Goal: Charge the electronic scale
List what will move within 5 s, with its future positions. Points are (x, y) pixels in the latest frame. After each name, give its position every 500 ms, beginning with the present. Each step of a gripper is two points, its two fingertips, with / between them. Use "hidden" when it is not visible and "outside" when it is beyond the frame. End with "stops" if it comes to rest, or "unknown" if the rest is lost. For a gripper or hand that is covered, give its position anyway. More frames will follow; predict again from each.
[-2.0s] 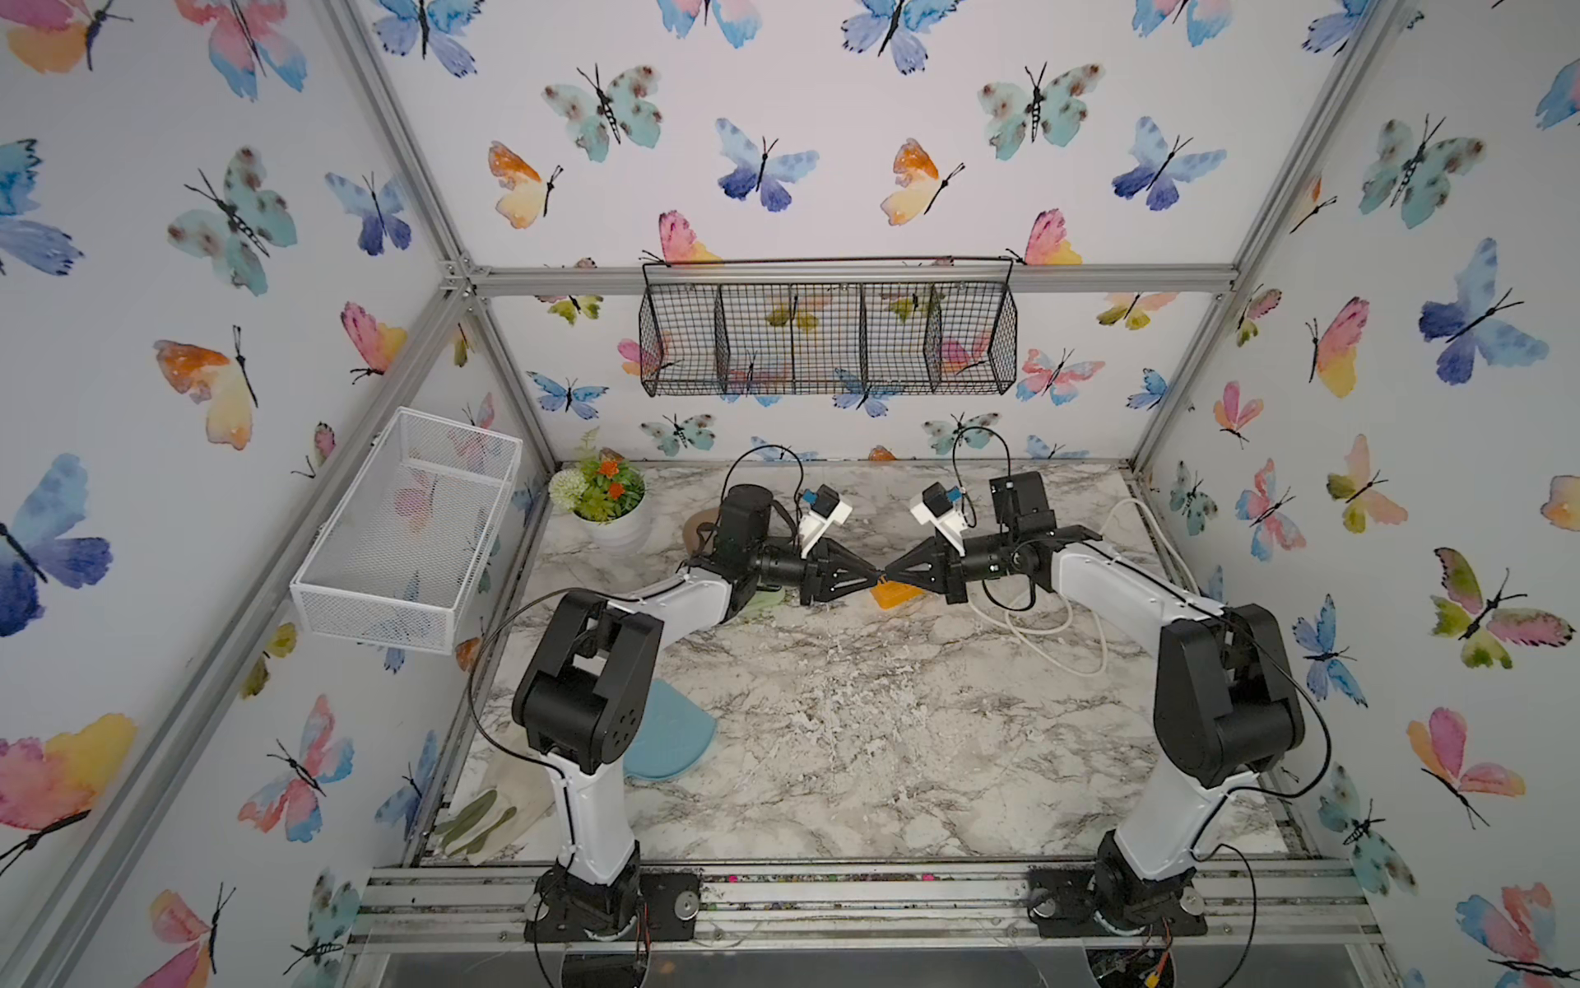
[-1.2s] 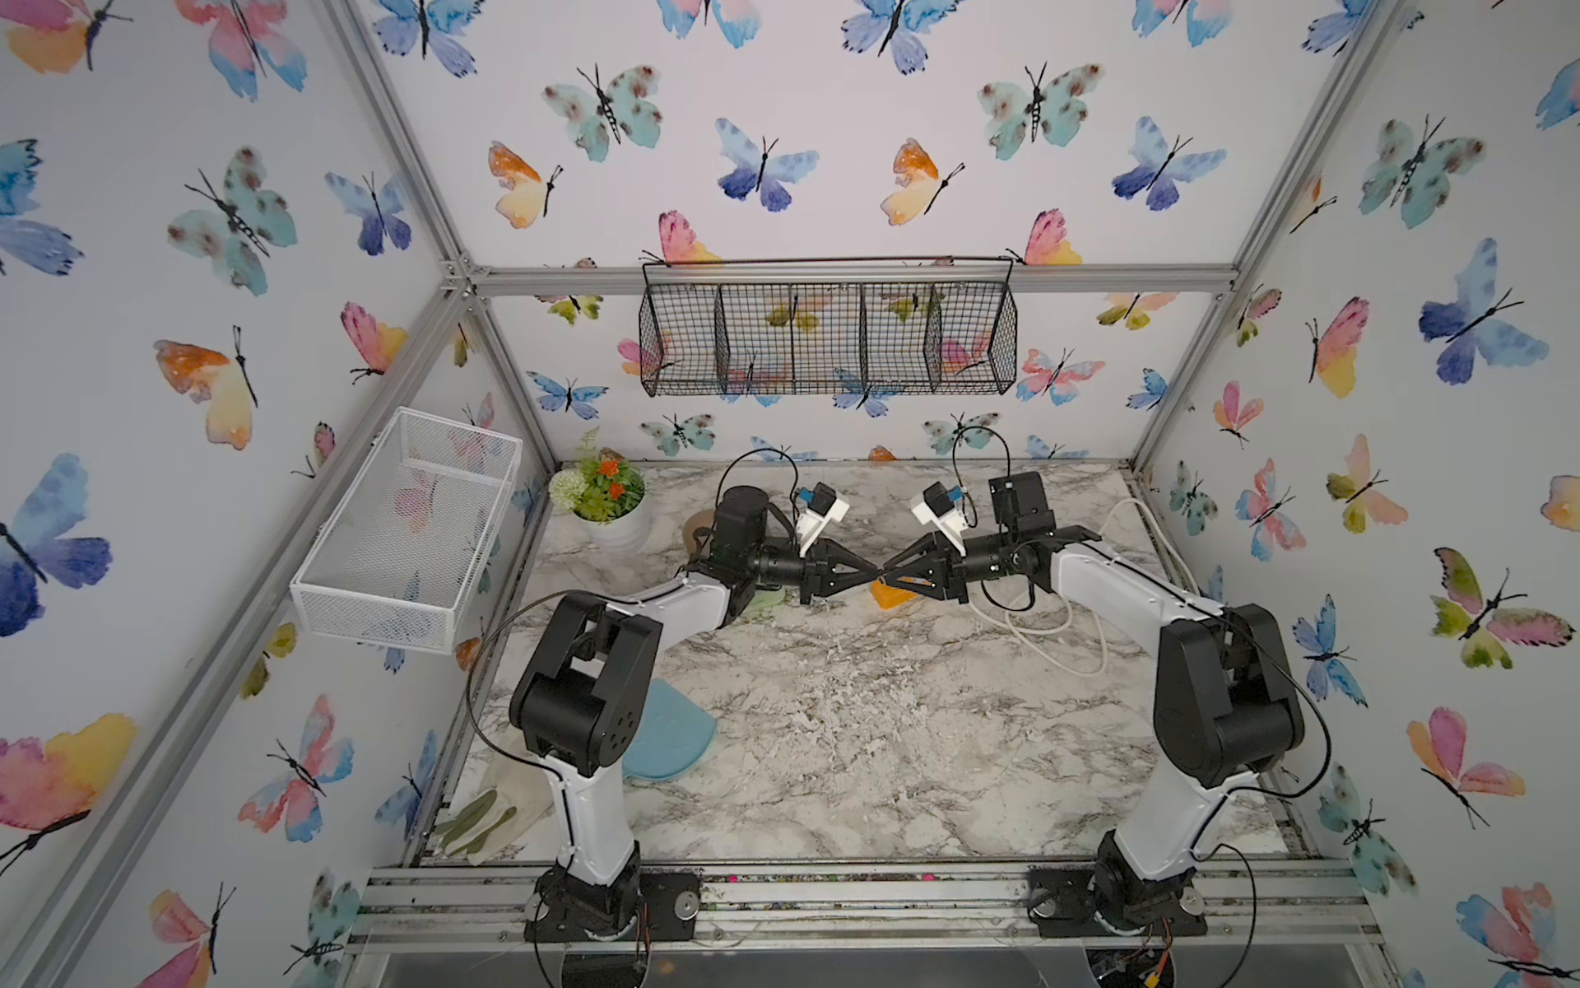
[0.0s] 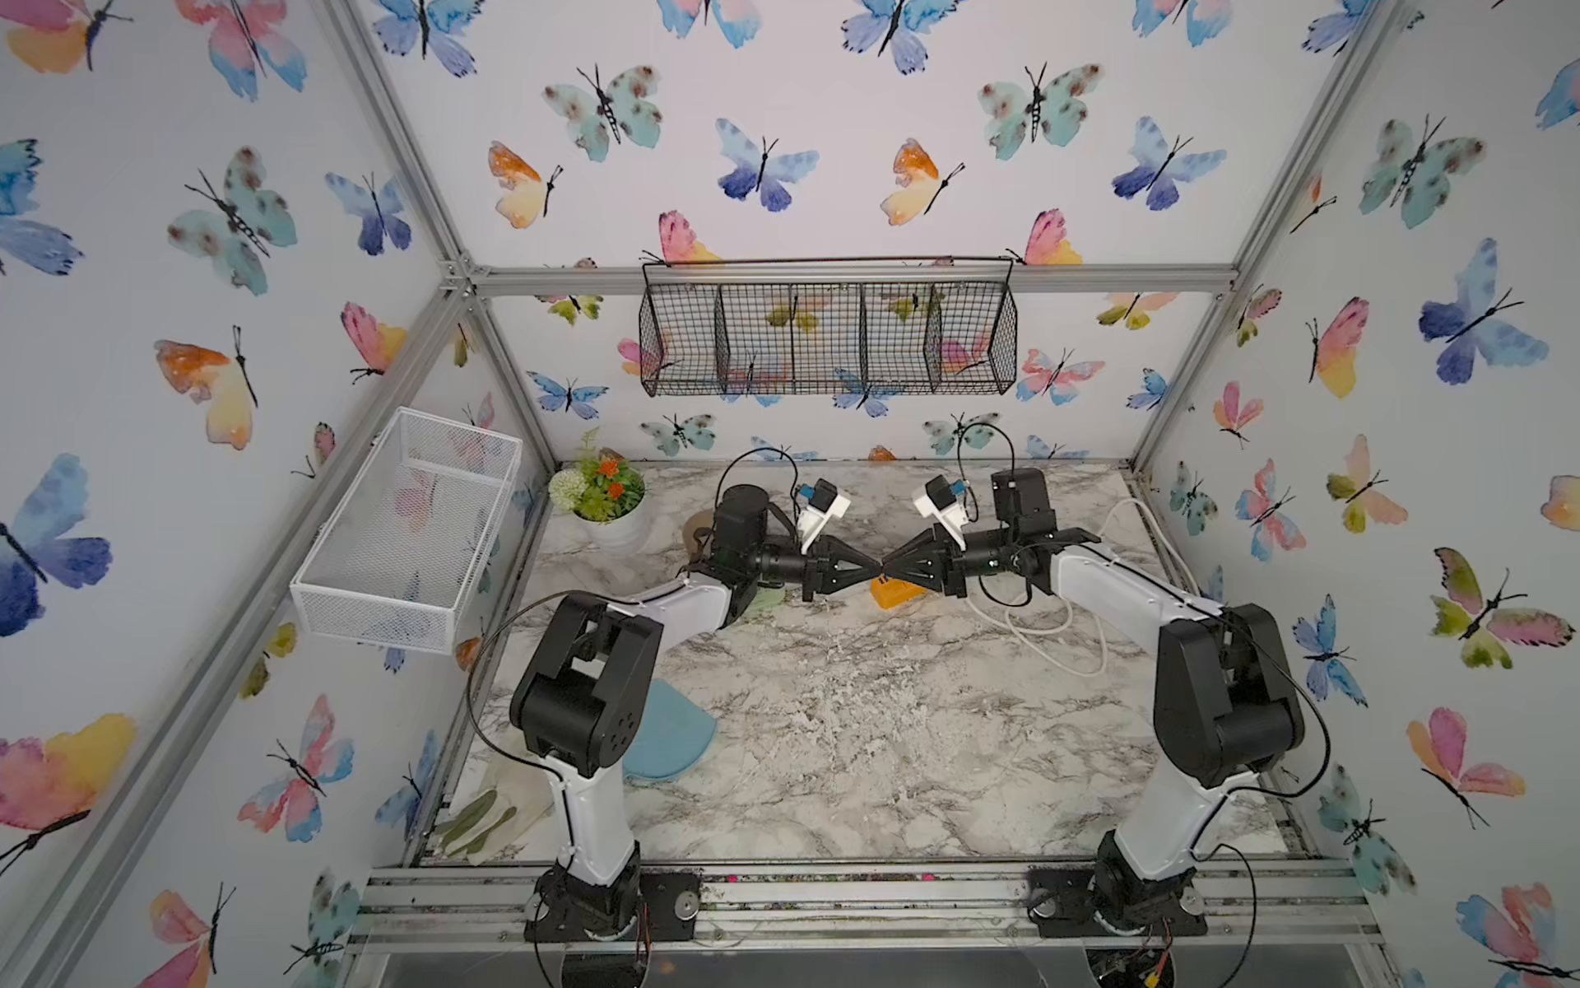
green electronic scale with pink tray: (736, 558) (736, 558) (736, 558) (736, 558) (744, 559) (766, 559) (794, 553) (804, 553) stops
left gripper: (881, 576)/(881, 568) (876, 576)/(879, 558) (835, 548)/(814, 520) (740, 548)/(724, 517) (725, 557)/(710, 524) (735, 555)/(724, 529) (755, 548)/(750, 536) (765, 546)/(762, 536) stops

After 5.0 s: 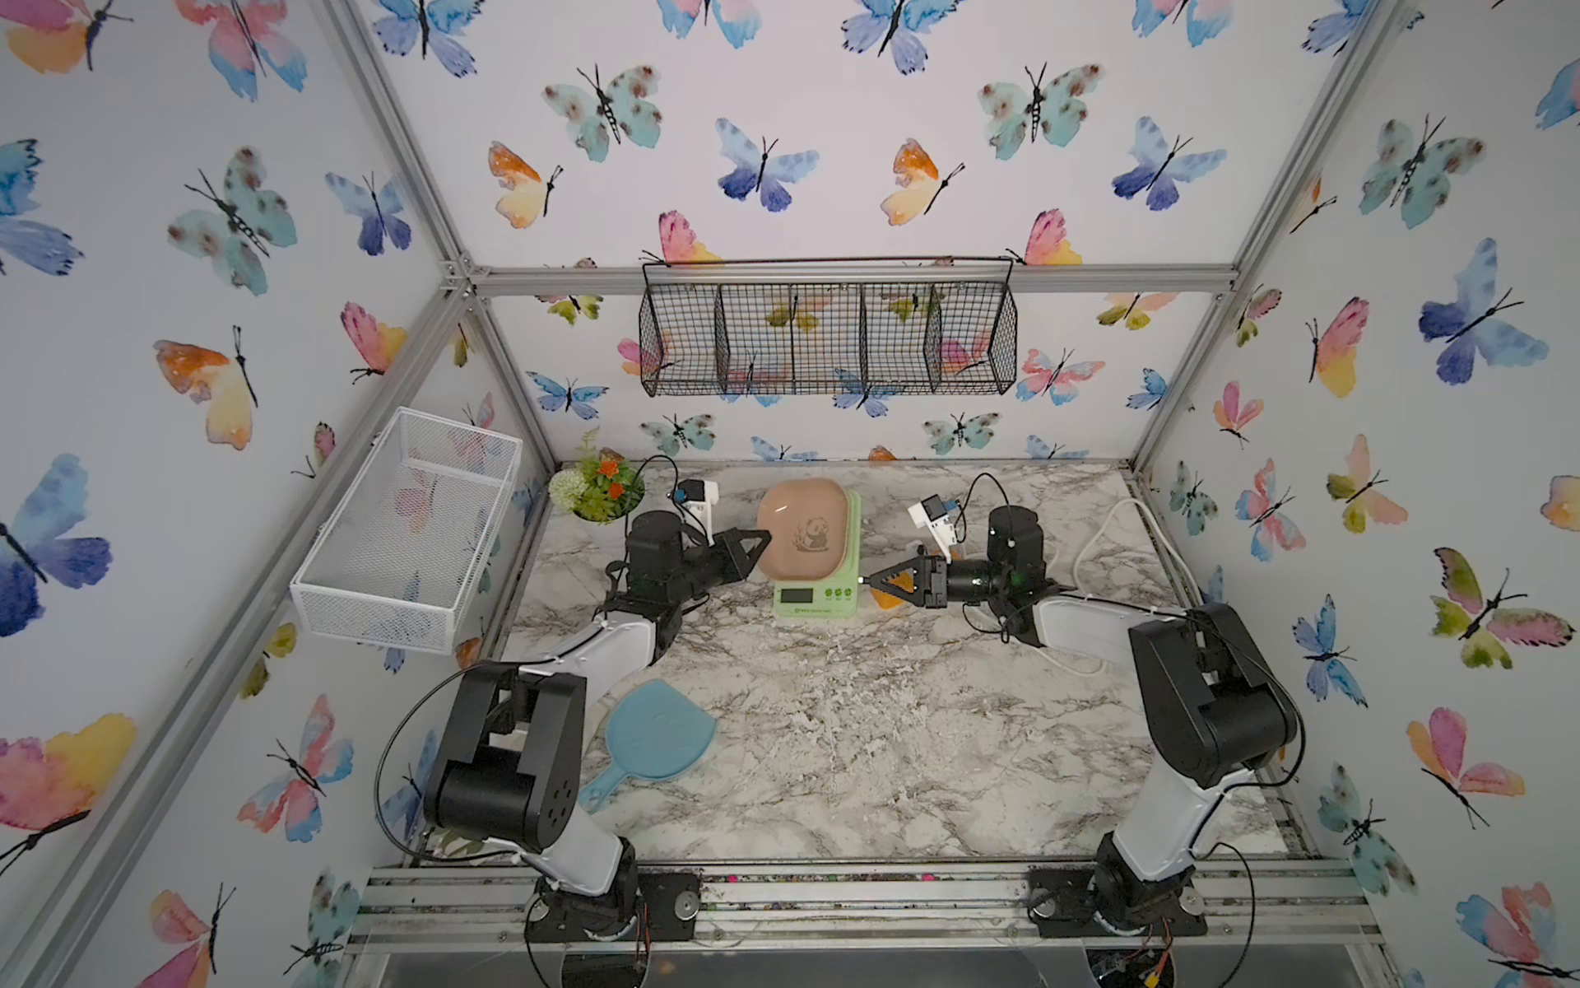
green electronic scale with pink tray: (812, 548) (812, 546) (810, 543) (812, 544) (813, 547) (817, 550) (821, 555) (820, 559) (811, 566) (803, 576) (800, 582)
left gripper: (773, 538)/(770, 531) (770, 536)/(768, 529) (770, 534)/(768, 526) (771, 534)/(768, 526) (774, 535)/(771, 527) (777, 538)/(775, 530) (782, 545)/(779, 535) (778, 552)/(776, 542) (770, 563)/(766, 548) (765, 577)/(759, 552) (766, 581)/(759, 551)
right gripper: (864, 580)/(864, 576) (864, 578)/(864, 573) (864, 578)/(864, 573) (864, 581)/(864, 576) (864, 584)/(864, 579) (865, 586)/(865, 580) (868, 588)/(868, 580) (880, 574)/(886, 563) (913, 553)/(921, 540) (940, 539)/(947, 527) (947, 538)/(954, 526)

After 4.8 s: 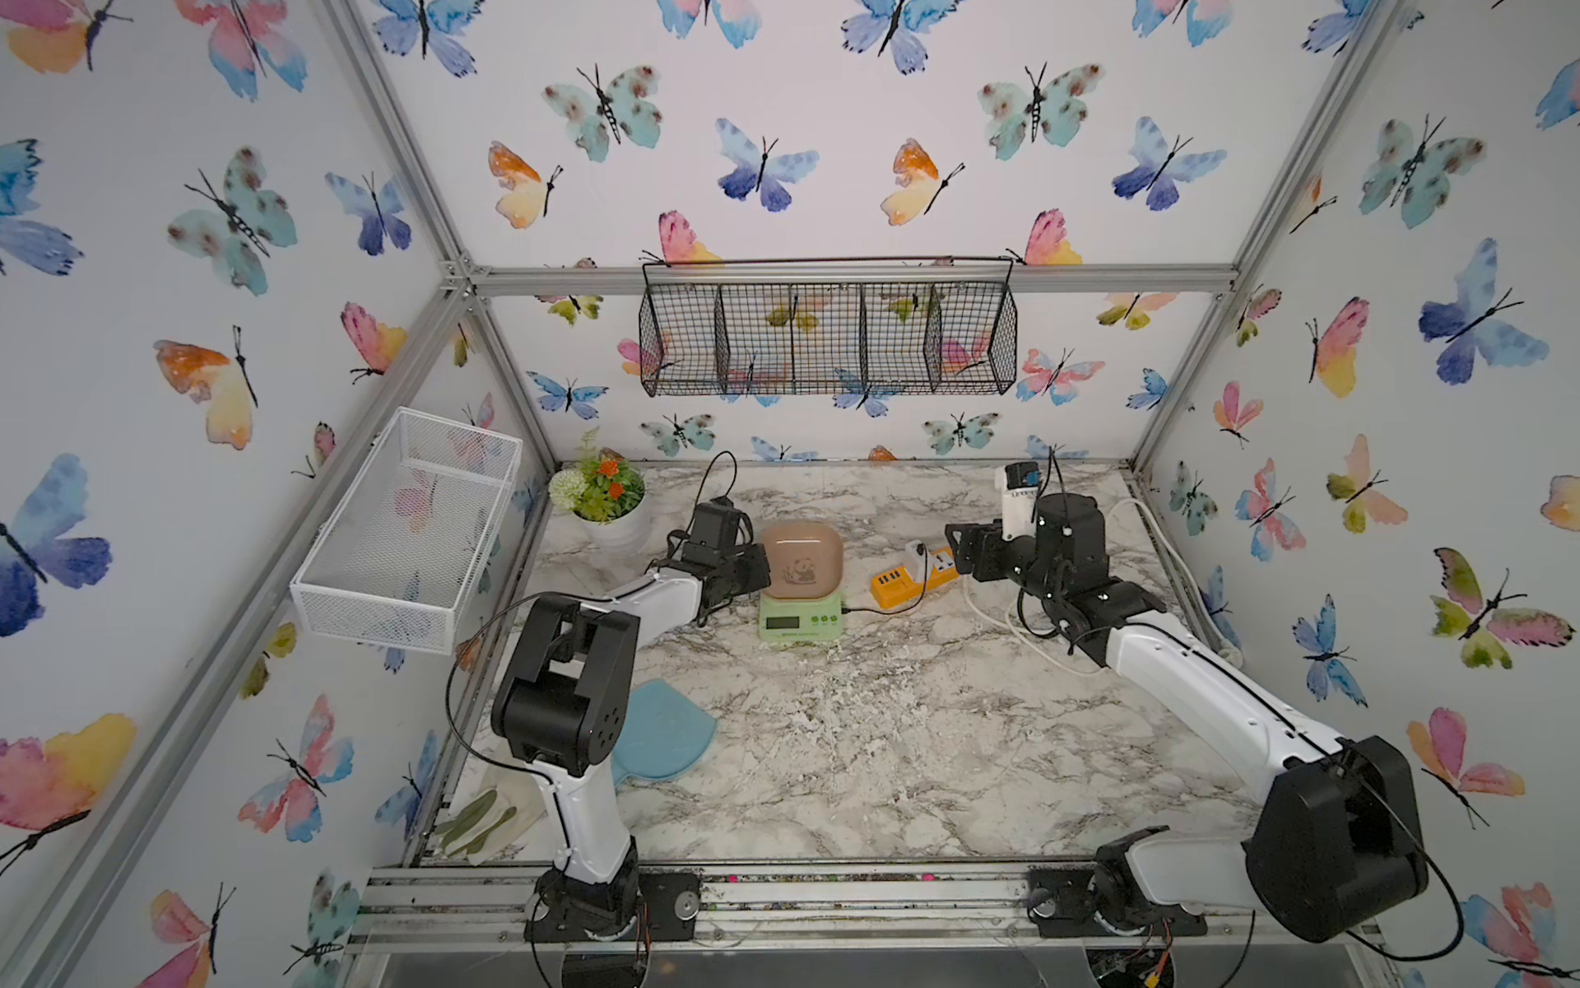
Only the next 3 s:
left gripper: (765, 583)/(758, 553) (762, 579)/(757, 549) (672, 592)/(703, 564) (582, 606)/(649, 578) (576, 624)/(648, 605) stops
right gripper: (945, 536)/(953, 524) (951, 542)/(960, 530) (995, 555)/(1031, 545) (1038, 569)/(1101, 561) (1046, 587)/(1117, 597) (1035, 594)/(1106, 605) (1032, 593)/(1103, 605)

